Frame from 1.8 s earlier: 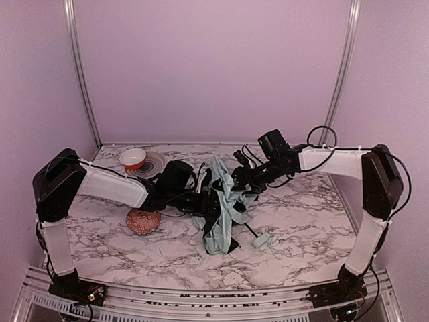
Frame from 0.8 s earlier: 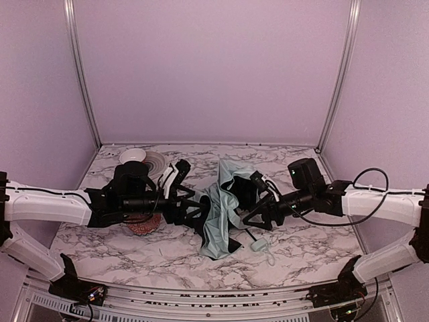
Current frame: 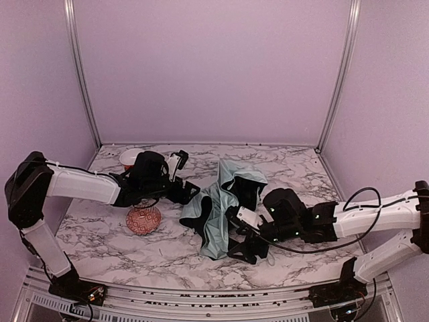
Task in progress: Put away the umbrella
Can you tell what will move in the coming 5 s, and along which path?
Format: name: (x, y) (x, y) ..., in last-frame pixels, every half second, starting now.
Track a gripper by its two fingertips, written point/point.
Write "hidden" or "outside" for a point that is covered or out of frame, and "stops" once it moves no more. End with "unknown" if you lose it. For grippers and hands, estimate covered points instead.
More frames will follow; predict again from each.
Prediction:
mint green and black umbrella: (226, 208) (225, 205) (224, 201) (224, 195) (225, 197) (226, 199) (228, 200) stops
robot's left gripper: (183, 182)/(200, 191) (186, 201)/(199, 207) (184, 210)/(192, 214) (199, 218)/(210, 228) (193, 184)/(201, 203) (195, 195)/(199, 220) (182, 206)/(197, 218) (205, 222)/(214, 230) (202, 211)/(212, 229) (195, 182)/(209, 196) (205, 167)/(218, 181)
robot's right gripper: (228, 254)/(237, 233) (228, 249)/(231, 243) (219, 221)/(220, 221) (225, 202)/(225, 202) (251, 210)/(251, 209) (251, 208)/(251, 208) (251, 204)/(251, 204) (229, 194)/(229, 193) (232, 218)/(233, 216) (239, 205)/(244, 186) (262, 178)/(271, 171)

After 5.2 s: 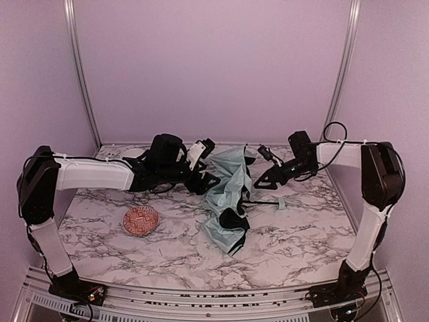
mint green and black umbrella: (231, 199) (231, 199) (231, 199) (231, 200) (229, 199) (229, 196) (229, 195) (229, 195) (225, 220) (223, 229) (223, 234)
robot's left gripper: (206, 168)/(219, 182) (202, 174)/(215, 187) (197, 189)/(210, 199) (199, 206)/(212, 213) (193, 192)/(210, 198) (183, 182)/(201, 192) (183, 184)/(195, 199) (195, 214)/(202, 226) (182, 213)/(193, 233) (184, 191)/(199, 208) (199, 191)/(212, 203)
robot's right gripper: (254, 186)/(261, 181) (244, 186)/(244, 185) (242, 178)/(242, 178) (198, 249)/(199, 247) (169, 250)/(175, 243) (230, 139)/(245, 136) (245, 158)/(258, 154) (243, 158)/(243, 158) (222, 193)/(222, 193) (223, 251)/(223, 250) (216, 242)/(220, 229)

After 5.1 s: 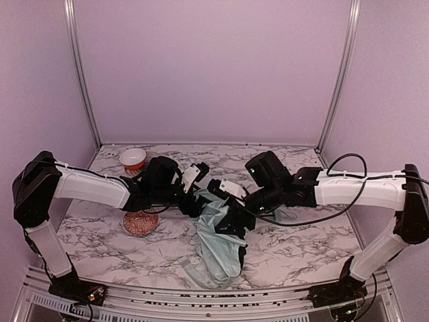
mint green and black umbrella: (223, 235) (224, 233) (224, 226) (224, 222) (224, 220) (224, 222) (224, 227) (223, 234) (221, 238) (219, 239) (217, 235)
robot's left gripper: (201, 192)/(213, 205) (202, 195)/(213, 212) (179, 170)/(195, 191) (203, 178)/(211, 191) (216, 183)/(216, 184) (207, 193)/(207, 193) (203, 199)/(203, 199) (197, 198)/(203, 214) (196, 195)/(207, 214) (199, 193)/(213, 207) (209, 199)/(209, 199)
robot's right gripper: (215, 231)/(220, 214) (227, 182)/(233, 166) (235, 192)/(237, 179) (232, 182)/(239, 176) (233, 190)/(240, 184) (230, 188)/(232, 183) (232, 178)/(232, 178) (231, 213)/(231, 212) (238, 274)/(238, 274) (233, 274)/(233, 274) (224, 257)/(225, 255)

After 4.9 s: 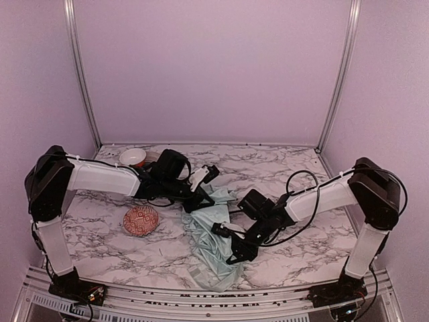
mint green and black umbrella: (217, 235) (219, 234) (223, 236) (226, 238) (227, 238) (218, 217) (227, 159) (252, 108) (262, 97) (260, 95) (262, 106)
robot's left gripper: (213, 204)/(213, 204) (211, 204)/(211, 204) (211, 205)/(211, 205) (217, 193)/(217, 193) (217, 195)/(217, 195) (217, 195)/(217, 195) (214, 173)/(217, 196) (185, 145)/(194, 176) (194, 164)/(203, 189) (219, 187)/(221, 201) (207, 192)/(207, 192)
robot's right gripper: (228, 262)/(228, 262) (222, 244)/(226, 226) (248, 166)/(254, 153) (244, 189)/(245, 170) (241, 213)/(239, 196) (238, 205)/(238, 204) (259, 163)/(259, 162) (293, 111)/(293, 110) (295, 101)/(295, 100) stops

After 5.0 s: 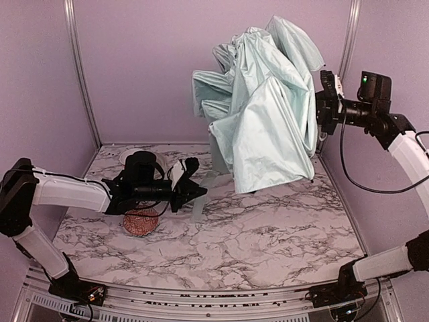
mint green and black umbrella: (262, 107) (222, 212) (217, 236) (218, 243) (216, 238) (213, 228) (213, 227) (216, 237) stops
robot's left gripper: (206, 191)/(206, 191) (209, 162)/(209, 162) (212, 162)/(212, 162) (214, 158)/(214, 158) (190, 138)/(209, 153) (192, 138)/(207, 158) (195, 161)/(210, 181) (190, 184)/(203, 205) (194, 189)/(203, 202) (191, 186)/(207, 197) (197, 194)/(213, 207)
robot's right gripper: (291, 105)/(292, 104) (262, 213)/(262, 211) (255, 236)/(255, 235) (253, 235)/(253, 234) (253, 241)/(253, 239) (252, 232)/(252, 230) (248, 218)/(248, 217) (250, 235)/(251, 206) (250, 158)/(263, 142) (211, 174)/(225, 172) (216, 192)/(223, 190)

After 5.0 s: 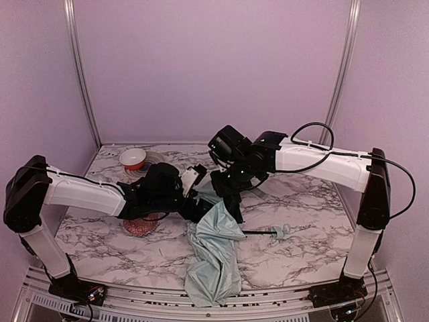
mint green and black umbrella: (219, 238) (219, 237) (220, 237) (221, 237) (221, 237) (221, 237) (220, 237) (219, 236) (219, 236) (219, 235) (215, 229)
robot's left gripper: (197, 194)/(213, 206) (203, 184)/(215, 202) (215, 212)/(215, 212) (215, 221)/(215, 221) (216, 222)/(216, 222) (216, 224)/(216, 224) (206, 207)/(212, 227) (196, 176)/(209, 193) (184, 171)/(199, 188) (177, 174)/(192, 190) (175, 176)/(190, 191)
robot's right gripper: (218, 191)/(222, 190) (224, 177)/(224, 177) (237, 181)/(237, 181) (267, 180)/(271, 181) (224, 179)/(239, 177) (241, 167)/(241, 167) (233, 173)/(233, 173) (228, 174)/(230, 175) (255, 165)/(269, 158) (254, 236)/(258, 215) (255, 232)/(255, 229)

